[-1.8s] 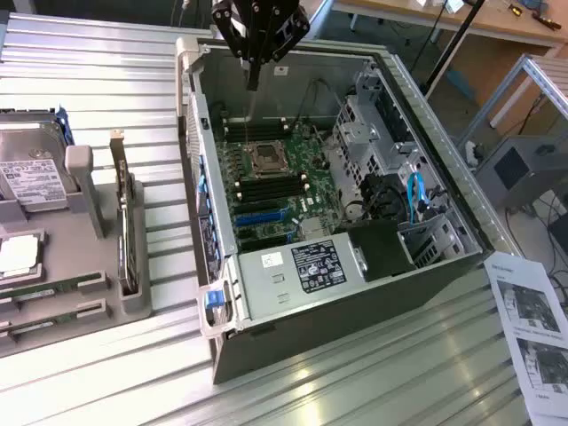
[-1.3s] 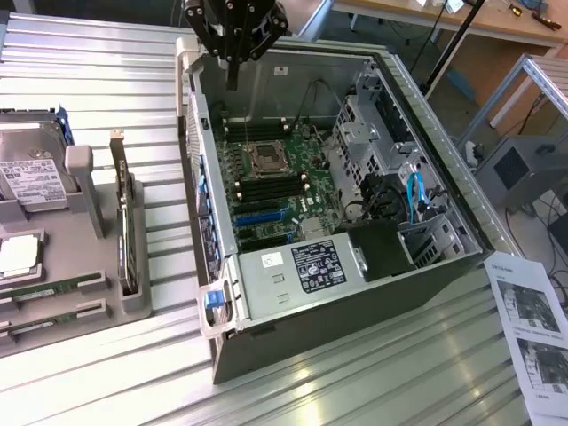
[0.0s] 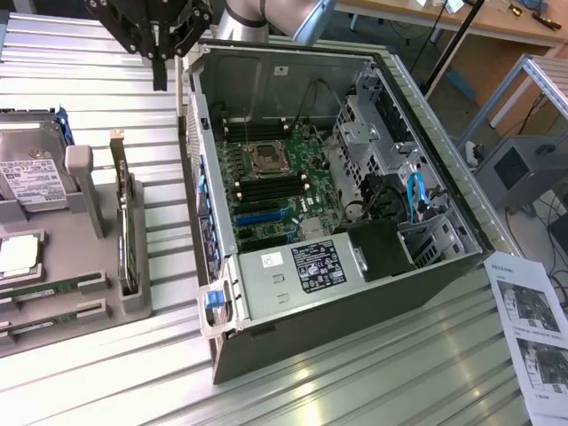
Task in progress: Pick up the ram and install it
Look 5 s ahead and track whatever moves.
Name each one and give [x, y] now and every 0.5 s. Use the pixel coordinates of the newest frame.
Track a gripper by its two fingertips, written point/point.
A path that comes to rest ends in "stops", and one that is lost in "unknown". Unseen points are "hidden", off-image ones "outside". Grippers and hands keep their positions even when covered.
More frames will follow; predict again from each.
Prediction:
black robot gripper: [157, 91]/[163, 91] [129, 91]/[136, 91] [96, 92]/[103, 92] [59, 94]/[67, 94] [57, 111]/[66, 111] [56, 129]/[65, 128] [54, 146]/[64, 145] [53, 164]/[63, 164] [51, 188]/[61, 187] [49, 203]/[60, 202] [48, 212]/[59, 210]

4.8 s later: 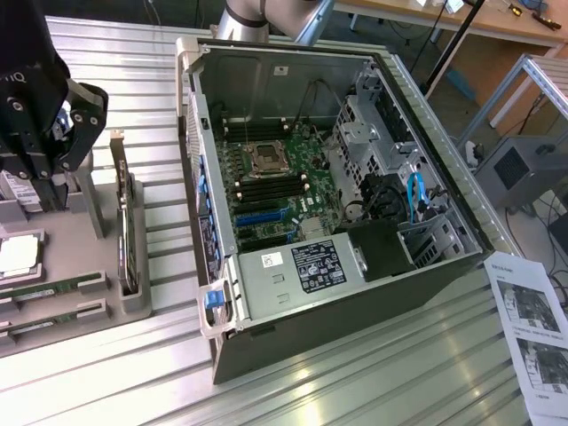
black robot gripper: [48, 211]/[59, 209] [48, 213]/[59, 212] [49, 214]/[60, 212] [51, 213]/[62, 211] [53, 213]/[64, 209] [55, 212]/[66, 208] [57, 212]/[68, 207] [59, 212]/[69, 206] [60, 212]/[70, 205] stops

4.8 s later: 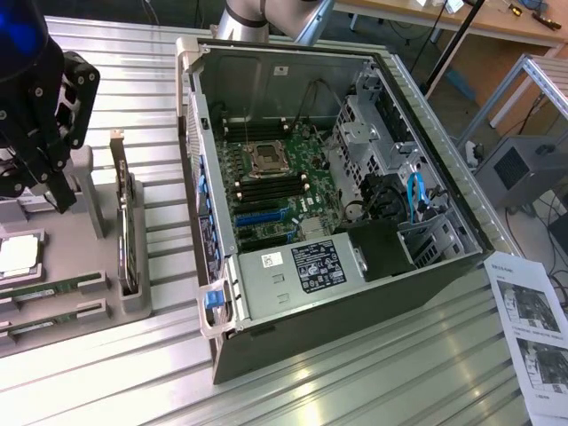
black robot gripper: [63, 211]/[72, 204] [64, 211]/[72, 203] [65, 210]/[73, 202] [67, 209]/[74, 201] [68, 208]/[74, 200] [68, 206]/[73, 198] [68, 205]/[73, 197] [68, 203]/[71, 196] [66, 204]/[68, 197] [61, 208]/[63, 201] [57, 212]/[57, 205]

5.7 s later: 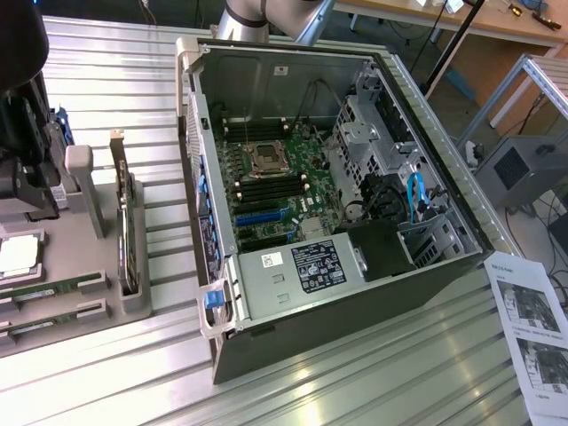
black robot gripper: [50, 218]/[50, 211] [35, 228]/[35, 218] [20, 238]/[20, 225] [23, 253]/[25, 235] [27, 268]/[29, 245] [31, 283]/[34, 255] [35, 297]/[38, 264] [38, 306]/[42, 273] [42, 316]/[45, 282] [46, 325]/[49, 290] [50, 332]/[53, 298]

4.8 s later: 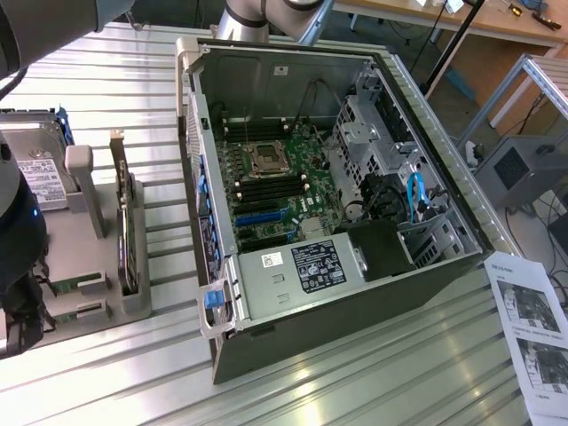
black robot gripper: [49, 330]/[51, 296] [52, 336]/[54, 302] [54, 342]/[57, 308] [56, 344]/[59, 311] [57, 341]/[60, 309] [58, 337]/[60, 306] [60, 338]/[61, 308] [58, 339]/[60, 309] [53, 338]/[56, 308] [52, 335]/[55, 305] [51, 333]/[54, 304]

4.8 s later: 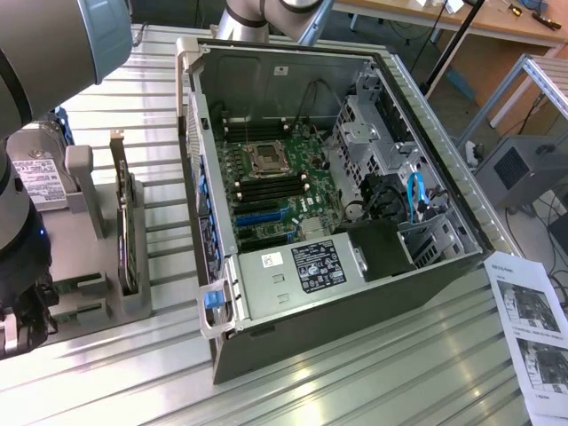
green RAM stick: [49, 322] [49, 322] [49, 322] [49, 322] [49, 320] [49, 320] [49, 320] [48, 318] [47, 316] [46, 313] [43, 308]
black robot gripper: [51, 333]/[54, 304] [51, 333]/[54, 304] [51, 333]/[54, 304] [52, 330]/[54, 307] [52, 322]/[53, 316] [52, 322]/[53, 316] [52, 322]/[53, 315] [51, 320]/[52, 314] [50, 319]/[50, 312] [47, 316]/[48, 310] [44, 311]/[45, 305]

